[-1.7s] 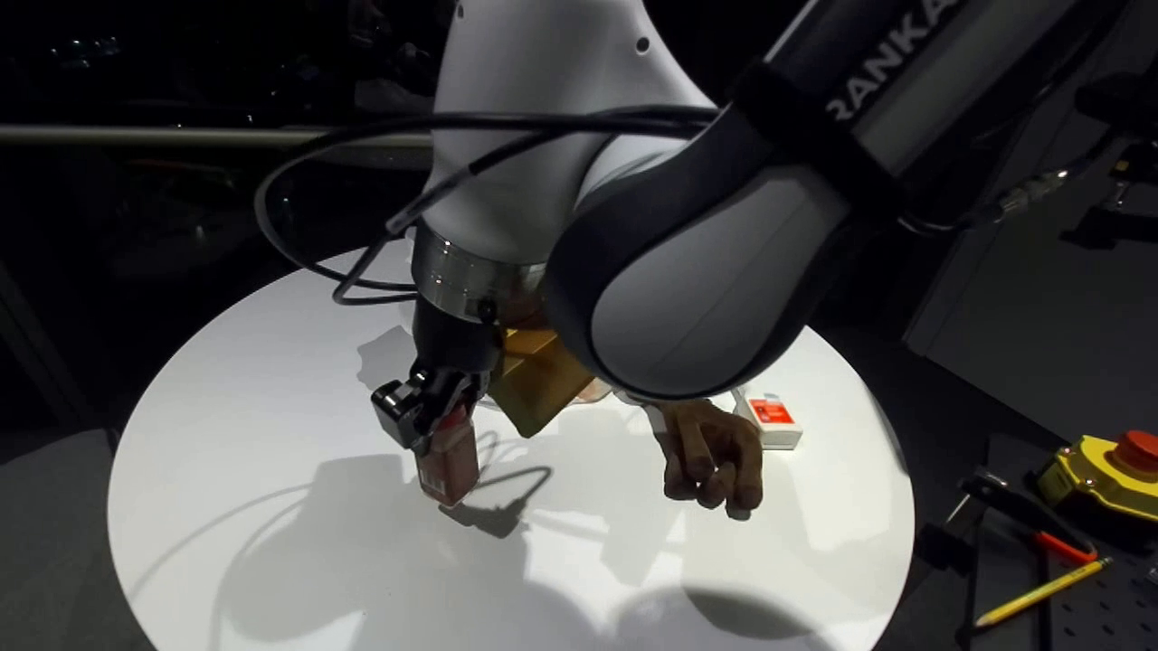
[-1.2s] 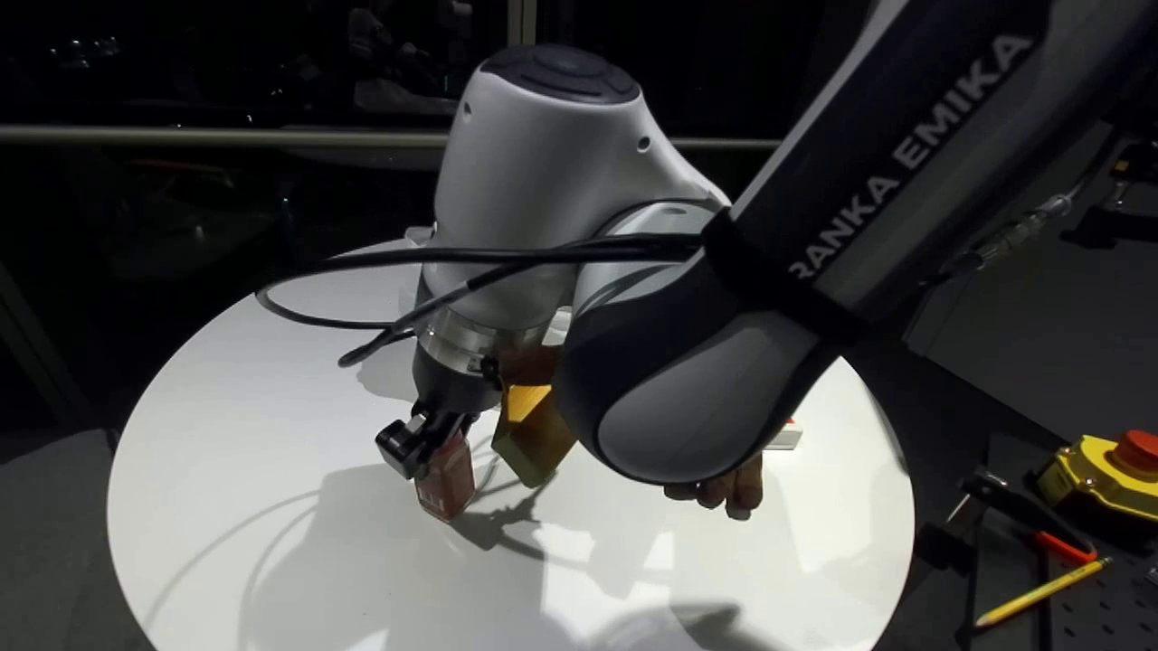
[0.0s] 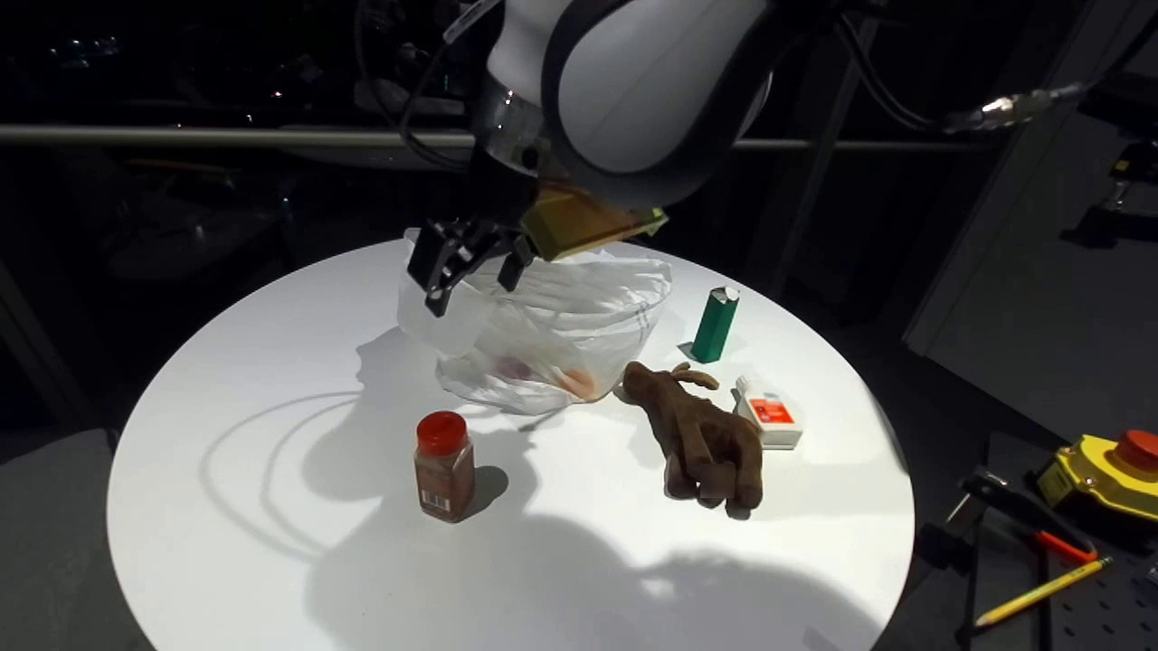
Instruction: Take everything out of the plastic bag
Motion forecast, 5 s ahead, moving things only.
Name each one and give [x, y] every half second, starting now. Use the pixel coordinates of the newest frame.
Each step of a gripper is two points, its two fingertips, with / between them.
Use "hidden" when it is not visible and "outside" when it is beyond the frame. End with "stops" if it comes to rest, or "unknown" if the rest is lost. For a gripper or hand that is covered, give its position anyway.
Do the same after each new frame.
white plastic bag: [532, 320] [532, 320] [532, 320] [532, 320] [532, 320] [531, 321] [528, 321] [531, 327] [527, 335] stops
gripper: [502, 287]/[436, 311] [541, 282]/[474, 299] [559, 281]/[492, 280] [594, 269]/[535, 265] [565, 291]/[542, 290] [549, 329]/[547, 329] [551, 372]/[548, 373] [574, 393]/[571, 395] [580, 402]/[576, 403] [549, 321]/[539, 322] [574, 297]/[531, 305]

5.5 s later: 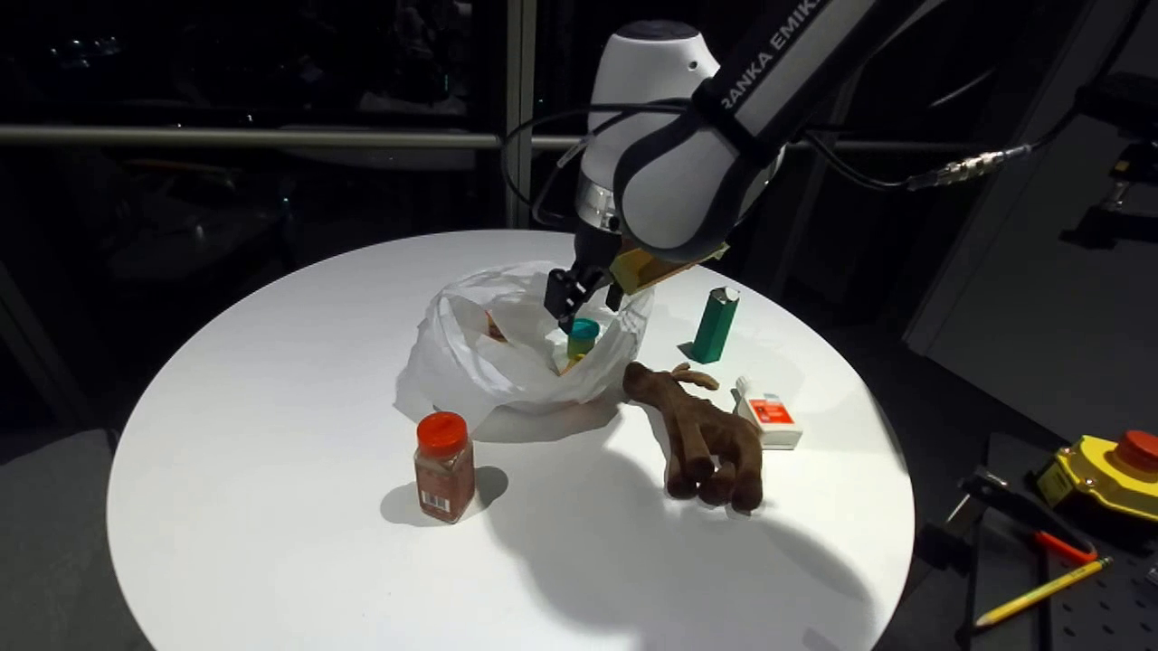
yellow tub with teal lid: [581, 340] [581, 340] [576, 341] [570, 341] [565, 342] [556, 342] stops
gripper: [610, 308]/[566, 330] [586, 311]/[571, 321] [575, 312]/[573, 314] [575, 317]/[572, 318] [550, 329]/[547, 330] [529, 328]/[526, 328] [519, 281]/[516, 280] [515, 248]/[512, 246] [537, 247]/[535, 246] [531, 248]/[528, 247] [529, 242]/[523, 241]

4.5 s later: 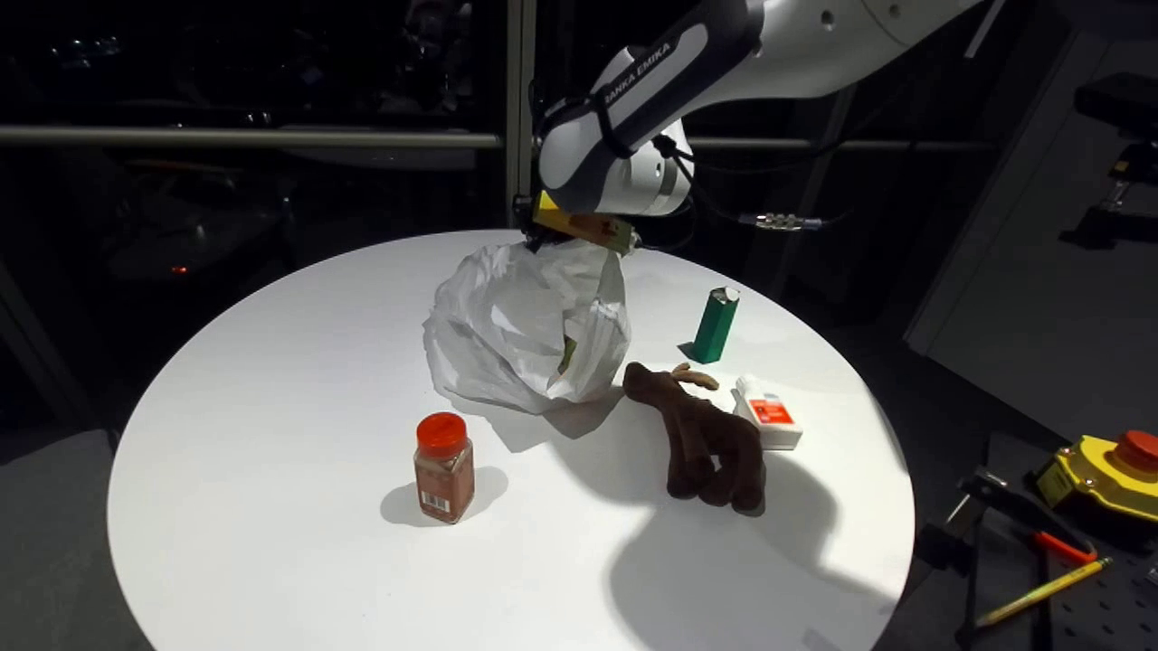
gripper: [532, 251]/[529, 250] [528, 238]/[521, 237] [568, 217]/[530, 213] [576, 239]/[524, 243] [580, 270]/[543, 297] [577, 288]/[557, 331] [580, 296]/[562, 339] [579, 299]/[558, 337] [571, 314]/[550, 349] [562, 327]/[549, 347] [565, 327]/[555, 344]

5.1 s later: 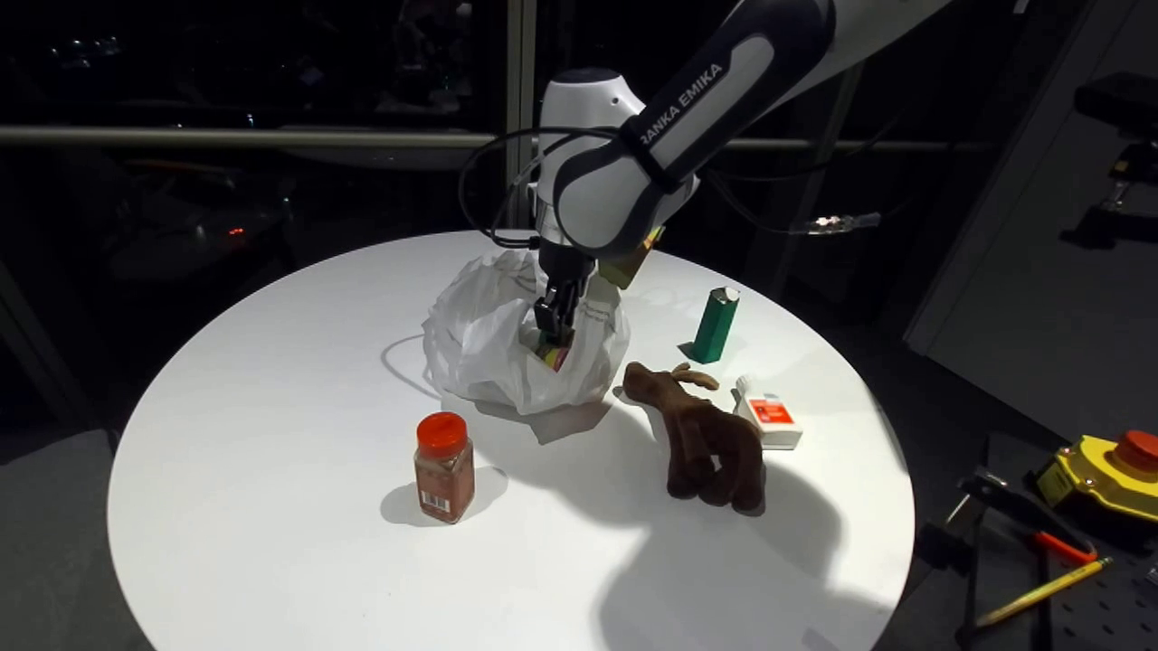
yellow tub with teal lid: [554, 335] [557, 313] [548, 335] [548, 335] [548, 335] [548, 335] [548, 335] [548, 335] [543, 326] [529, 304] [508, 276]
gripper: [566, 326]/[555, 342] [569, 286]/[556, 301] [608, 277]/[595, 292] [590, 298]/[576, 314] [586, 279]/[563, 314] [570, 276]/[550, 312] [565, 295]/[551, 330] [559, 310]/[546, 344] [551, 321]/[543, 341] [546, 318]/[540, 336] [507, 262]/[497, 279]

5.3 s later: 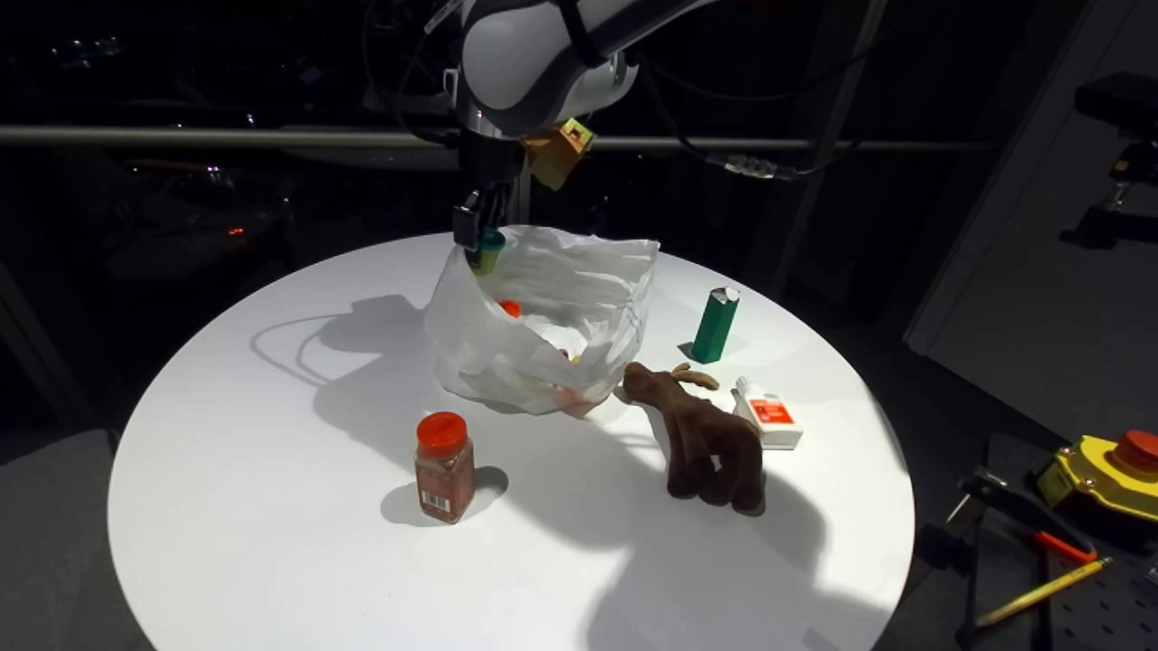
yellow tub with teal lid: [485, 251] [515, 252] [579, 235] [596, 303] [612, 371] [628, 436] stops
gripper: [488, 243]/[475, 260] [518, 244]/[501, 260] [586, 226]/[566, 242] [640, 297]/[623, 317] [637, 369]/[623, 394] [630, 420]/[616, 447] [629, 399]/[608, 441] [604, 284]/[575, 327] [570, 262]/[541, 302] [552, 306]/[522, 343] [528, 311]/[495, 345]

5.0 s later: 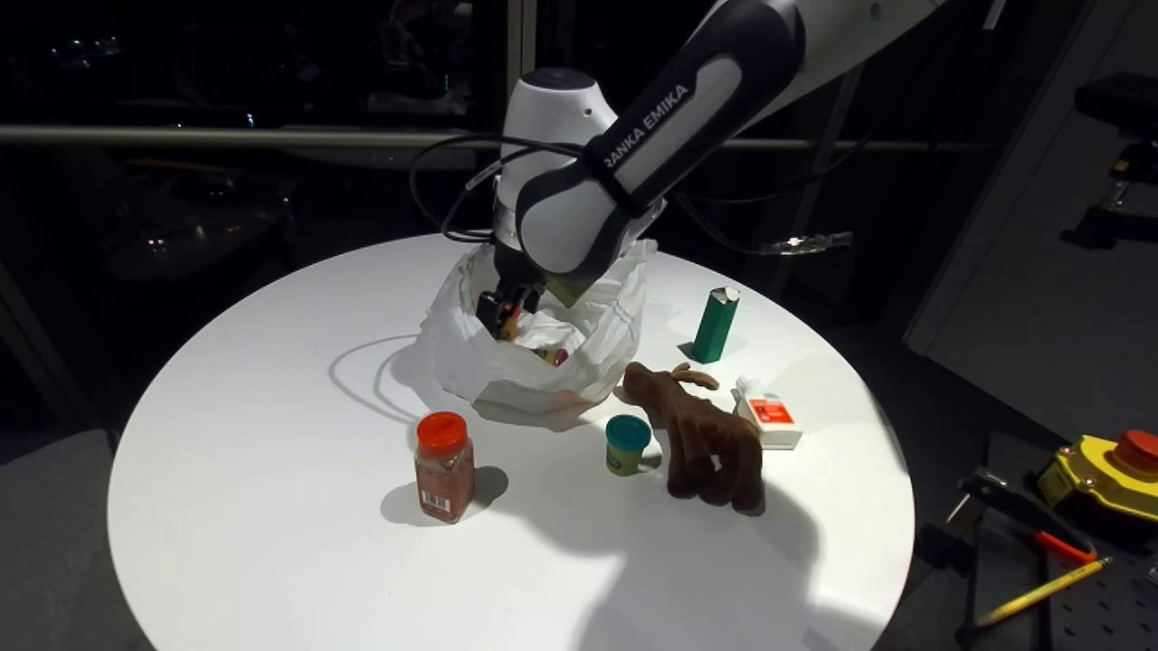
yellow tub with orange lid: [505, 320] [505, 320] [508, 318] [521, 298] [525, 268] [528, 274] [527, 319] [558, 374] [591, 396] [593, 409] [568, 418]
gripper: [528, 311]/[495, 345] [526, 301]/[491, 330] [516, 313]/[496, 330] [531, 296]/[513, 310] [535, 266]/[515, 280] [538, 268]/[517, 284] [526, 309]/[505, 329] [565, 372]/[548, 397] [593, 387]/[582, 417] [594, 403]/[586, 437] [569, 409]/[560, 444]

